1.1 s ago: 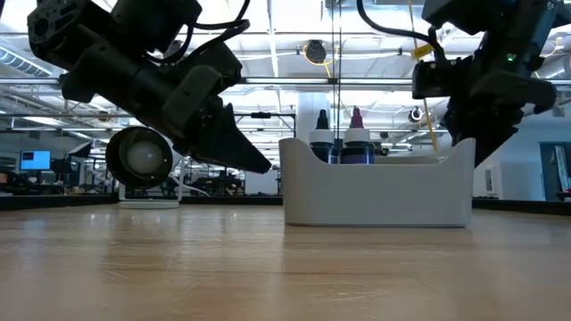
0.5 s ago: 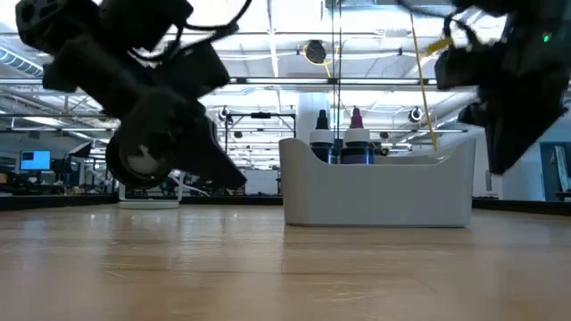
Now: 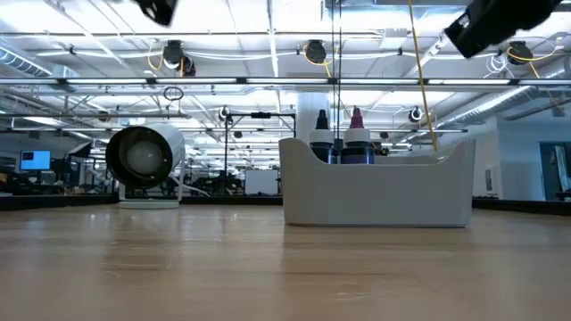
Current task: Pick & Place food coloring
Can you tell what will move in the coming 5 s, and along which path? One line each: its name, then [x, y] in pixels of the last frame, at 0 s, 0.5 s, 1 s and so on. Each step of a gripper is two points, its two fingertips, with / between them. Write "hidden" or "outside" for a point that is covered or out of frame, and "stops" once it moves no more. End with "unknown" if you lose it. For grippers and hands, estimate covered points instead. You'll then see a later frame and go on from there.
robot's left gripper: outside outside outside outside [118, 30]/[117, 30] [126, 61]/[126, 60] [136, 69]/[136, 69] stops
robot's right gripper: [462, 45]/[462, 45] outside outside [481, 1]/[481, 1] [467, 41]/[467, 41] [465, 48]/[465, 48] stops

